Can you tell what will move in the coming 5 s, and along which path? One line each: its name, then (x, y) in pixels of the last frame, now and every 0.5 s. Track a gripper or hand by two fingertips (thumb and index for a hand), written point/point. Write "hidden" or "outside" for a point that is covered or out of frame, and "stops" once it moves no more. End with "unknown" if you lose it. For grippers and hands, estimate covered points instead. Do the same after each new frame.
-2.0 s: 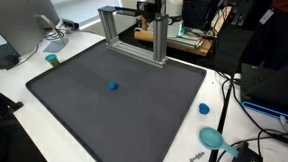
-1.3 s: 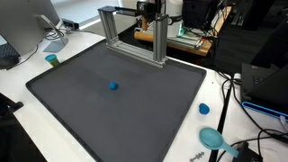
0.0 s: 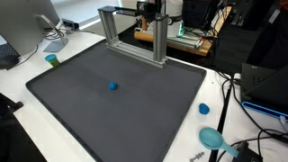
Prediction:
gripper: outside outside outside outside outside (136, 0)/(150, 2) (137, 2)/(151, 5) (139, 5)/(150, 7) (139, 6)/(148, 8) stops

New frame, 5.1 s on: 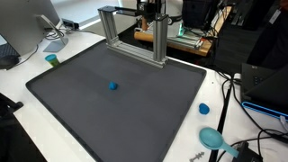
wooden roller with black grip block: (145, 23) (145, 23) (144, 23) (145, 23) (145, 23) (145, 23) (144, 23) (135, 19) (117, 28) (110, 43) (109, 57)
gripper: (139, 7)/(148, 9) (139, 6)/(148, 8) (140, 7)/(148, 10) (140, 8)/(148, 10) (140, 8)/(148, 9) (140, 8)/(149, 9) (140, 8)/(147, 9) outside (109, 3)/(116, 6) (106, 20)/(113, 23) (103, 40)/(109, 44)

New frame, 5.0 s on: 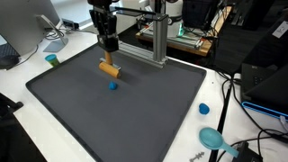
wooden roller with black grip block: (109, 57) (109, 63) (109, 68) (110, 70) (110, 67) (109, 59) (106, 60) (105, 66) (105, 71) (105, 73) (105, 74)
gripper: (103, 40)/(109, 44) (102, 49)/(108, 53) (103, 53)/(109, 57) (104, 55)/(109, 59) (105, 55)/(110, 59) (102, 40)/(108, 43) (98, 45)/(104, 49) (99, 53)/(105, 57) (99, 56)/(105, 60) (98, 58)/(104, 62) (99, 59)/(104, 63)

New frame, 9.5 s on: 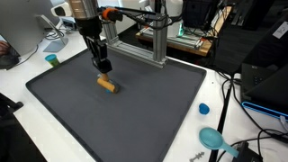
wooden roller with black grip block: (105, 76) (103, 79) (100, 81) (99, 82) (94, 81) (106, 66) (111, 72) stops
gripper: (98, 62)/(103, 66) (97, 63)/(102, 67) (95, 67)/(100, 71) (94, 67)/(99, 71) (91, 64)/(96, 68) (101, 49)/(106, 52) (107, 56)/(113, 60) (107, 58)/(112, 61) stops

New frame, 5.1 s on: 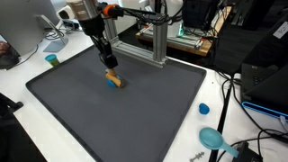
wooden roller with black grip block: (112, 71) (112, 70) (106, 48) (126, 44) (123, 44) (119, 43) (115, 42) (114, 45) (113, 48) (113, 51) (114, 57)
human hand: (4, 44)/(10, 47) (4, 44)/(10, 47) (4, 44)/(9, 47) (4, 44)/(9, 47) (4, 44)/(9, 47) (4, 44)/(9, 47) (4, 44)/(9, 47) (5, 43)/(11, 50) (7, 43)/(12, 53) (7, 42)/(13, 55) (2, 39)/(13, 56)
gripper: (105, 57)/(110, 61) (105, 56)/(110, 60) (99, 31)/(107, 33) (118, 32)/(128, 33) (122, 36)/(131, 36) (120, 34)/(131, 33) (109, 29)/(120, 28) (107, 35)/(118, 33) (111, 38)/(122, 35) (106, 38)/(115, 35) (108, 43)/(117, 40)

